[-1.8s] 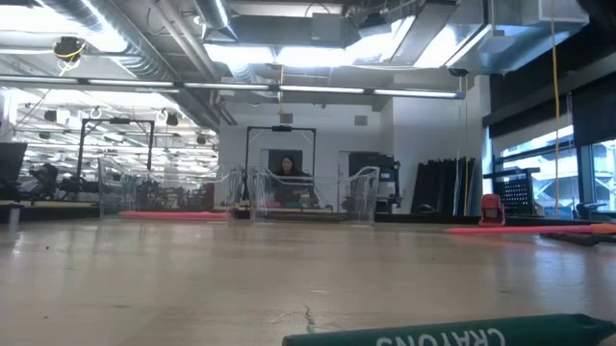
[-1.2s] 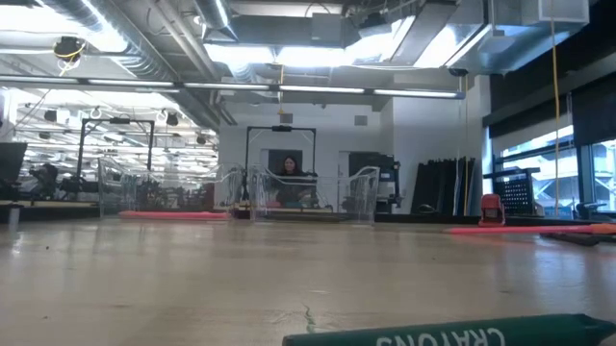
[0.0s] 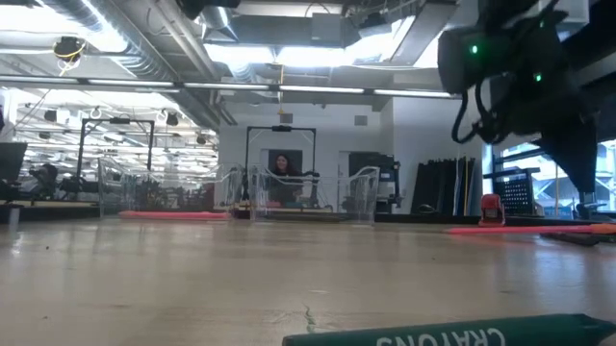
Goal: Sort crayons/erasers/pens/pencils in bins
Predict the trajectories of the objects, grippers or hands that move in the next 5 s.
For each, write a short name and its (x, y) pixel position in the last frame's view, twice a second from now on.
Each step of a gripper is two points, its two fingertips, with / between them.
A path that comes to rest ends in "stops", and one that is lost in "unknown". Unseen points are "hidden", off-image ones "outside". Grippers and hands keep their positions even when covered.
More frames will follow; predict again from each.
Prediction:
pink pen: (535, 230) (535, 230) (535, 230) (516, 208) (470, 154) (418, 120) (367, 86) stops
robot's left gripper: (237, 3)/outside (242, 12)/(238, 0) (243, 14)/(239, 2) (242, 15)/(238, 3) (234, 25)/(231, 14) (254, 5)/outside (284, 1)/outside (322, 51)/(317, 52) (323, 73)/(318, 74) (317, 76)/(316, 76) (316, 76)/(316, 76)
robot's right gripper: (582, 192)/(586, 190) (591, 229)/(594, 226) (610, 246)/(612, 244) (596, 234)/(597, 234) (527, 164)/(529, 165) (431, 99)/(431, 101) (416, 111)/(417, 113) (416, 109)/(417, 111) stops

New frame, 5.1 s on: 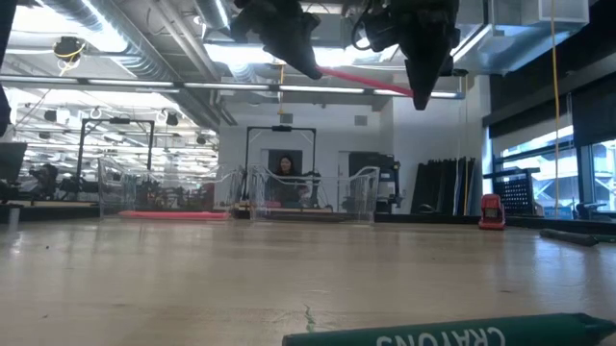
pink pen: (368, 83) (326, 110) (261, 104) (187, 117) (191, 169) (177, 199) (173, 214) stops
robot's left gripper: (316, 76)/(316, 76) (280, 98)/(279, 98) (222, 84)/(222, 84) (154, 95)/(154, 95) (163, 150)/(163, 150) (143, 175)/(143, 176) (152, 175)/(154, 178) (171, 131)/(176, 133) (205, 68)/(208, 63) (197, 10)/outside outside
robot's right gripper: (417, 105)/(418, 109) (436, 104)/(438, 111) (441, 109)/(440, 114) (427, 114)/(427, 118) (410, 114)/(411, 117) (407, 114)/(408, 117) (407, 114)/(408, 117) (413, 105)/(414, 109) (455, 64)/(455, 72) (496, 58)/(508, 65) (543, 159)/(559, 160)

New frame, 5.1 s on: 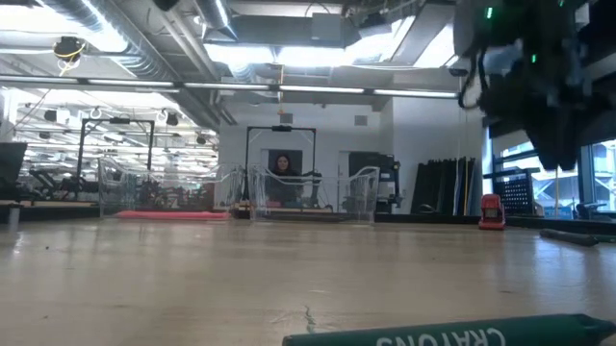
dark gray pen: (568, 237) (568, 237) (567, 237) (565, 236) (550, 227) (477, 173) (389, 105) (327, 136) (312, 184) (310, 215) (310, 216)
robot's left gripper: outside (242, 6)/outside (244, 11)/outside (244, 12)/outside (244, 12)/outside (244, 13)/(242, 1) (248, 23)/(248, 13) (256, 42)/(259, 35) (256, 42)/(259, 34) (256, 42)/(259, 34) (245, 52)/(249, 44)
robot's right gripper: (546, 169)/(564, 169) (528, 213)/(551, 213) (533, 237)/(557, 238) (548, 240)/(560, 240) (541, 236)/(548, 236) (450, 167)/(454, 169) (367, 86)/(370, 88) (311, 121)/(313, 121) (292, 167)/(294, 167) (292, 169)/(295, 169) (294, 125)/(299, 126)

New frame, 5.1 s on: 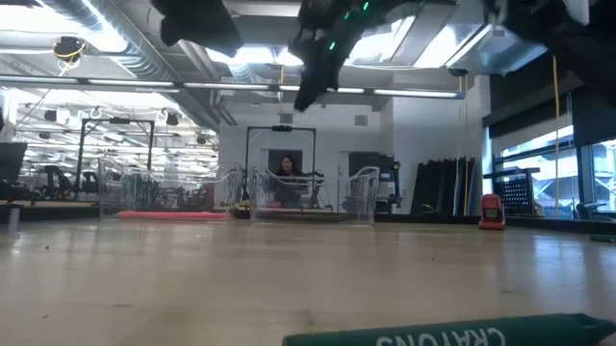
green crayon: (608, 238) (608, 238) (608, 238) (608, 238) (608, 238) (608, 238) (606, 236) (594, 223) (582, 210) (573, 172) (573, 41)
robot's left gripper: (238, 54)/(242, 47) (207, 24)/(207, 11) (214, 19)/(213, 2) outside outside outside stops
robot's right gripper: (295, 108)/(299, 110) outside/(338, 7) outside (562, 114)/(573, 118) (585, 186)/(599, 186) (584, 226)/(601, 225) (603, 244)/outside (612, 245)/outside (596, 241)/(599, 241) (529, 183)/(531, 184) (568, 26)/(567, 32)

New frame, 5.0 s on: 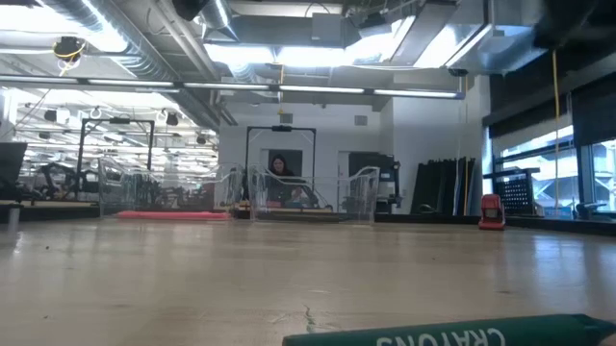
teal crayon with white lettering: (449, 336) (449, 336) (449, 336) (449, 336) (449, 336) (449, 336) (449, 336) (449, 336) (449, 336) (445, 336) (433, 334)
robot's right gripper: (554, 39)/(553, 44) outside outside outside outside outside outside (493, 82)/(442, 107) (448, 58)/(396, 91) (403, 205)/(356, 220) outside/(388, 321)

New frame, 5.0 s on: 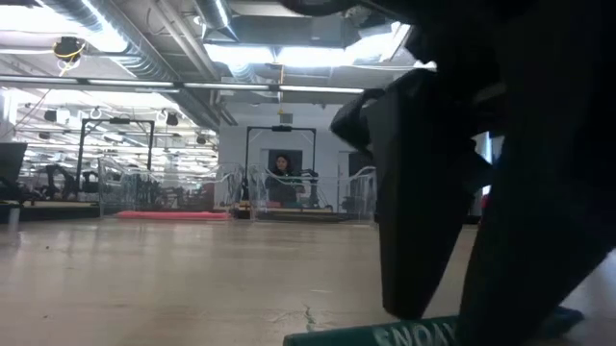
teal crayon with white lettering: (432, 334) (411, 324) (411, 319) (413, 312) (426, 270) (379, 101) hidden hidden hidden hidden hidden
robot's right gripper: outside/(387, 319) (440, 338)/(397, 311) outside/(446, 338) outside/(462, 344) (458, 274)/(447, 271) (410, 126)/(402, 129) outside outside outside outside outside

